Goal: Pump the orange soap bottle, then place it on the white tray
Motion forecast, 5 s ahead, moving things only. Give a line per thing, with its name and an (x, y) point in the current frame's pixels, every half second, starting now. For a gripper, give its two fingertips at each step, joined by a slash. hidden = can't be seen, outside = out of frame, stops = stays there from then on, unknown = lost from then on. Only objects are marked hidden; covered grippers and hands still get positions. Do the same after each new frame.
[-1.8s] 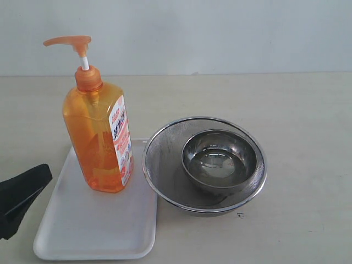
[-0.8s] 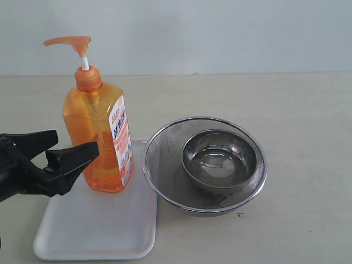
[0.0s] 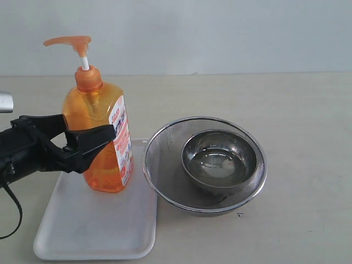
orange soap pump bottle: (98, 129) (102, 128) (104, 127) (100, 132) (98, 141) (97, 151) (89, 146) (95, 142) (102, 146) (102, 149) (94, 151)
robot's left gripper: (75, 120)/(114, 131) (87, 123)/(123, 133) (95, 120)/(124, 130) (91, 118)/(117, 127) (72, 123)/(101, 132) (77, 130)/(103, 139) (71, 128)/(99, 139) (79, 128)/(106, 138) (86, 131)/(112, 147) (83, 130)/(115, 156) (62, 132)/(98, 157)

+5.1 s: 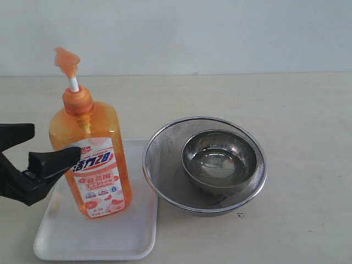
orange soap pump bottle: (91, 150) (86, 150) (99, 155) (101, 156) (102, 158) (103, 158) (103, 158) (103, 158) (103, 158) (101, 157) (96, 154)
robot's left gripper: (42, 131)/(82, 153) (24, 136)/(67, 153) (64, 152)/(96, 185) (23, 149)/(65, 172) outside/(33, 145) outside outside outside/(2, 140) (22, 135)/(25, 135) (61, 143)/(63, 144) (72, 142)/(74, 143)
robot's right gripper: outside outside outside outside outside outside outside (258, 67)/(258, 67) (137, 149)/(137, 149) (137, 146)/(137, 146) (125, 133)/(125, 133)

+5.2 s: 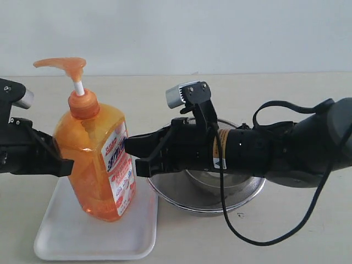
robot's left gripper: (71, 147)/(73, 148) (70, 142)/(72, 143) (69, 146)/(72, 147) (69, 148)/(71, 149) (69, 152)/(71, 153) (68, 153)/(70, 153) (35, 139)/(38, 139) (22, 135)/(25, 135) (32, 150)/(33, 151) (14, 156)/(16, 159) (6, 152)/(8, 155)
robot's right gripper: (124, 143)/(124, 143) (119, 141)/(119, 141) (118, 141)/(118, 141) (117, 141)/(117, 141) (117, 140)/(117, 140) (115, 140)/(115, 140) (117, 137)/(117, 137) (171, 108)/(171, 108) (223, 117)/(223, 117) (254, 140)/(254, 140) (253, 141)/(253, 141)

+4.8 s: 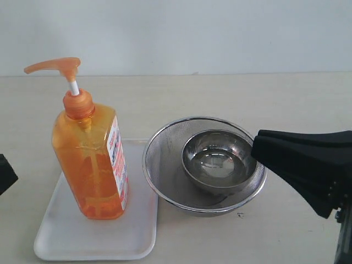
robot's left gripper: (15, 159)/(17, 161) outside outside outside outside outside outside outside stops
robot's right gripper: (253, 141)/(253, 141) (253, 141)/(253, 141) (253, 142)/(253, 142) (253, 142)/(253, 142) (253, 142)/(253, 142) (253, 142)/(253, 142) (253, 142)/(253, 142) (253, 142)/(253, 142) (253, 142)/(253, 142) (278, 124)/(278, 124) outside

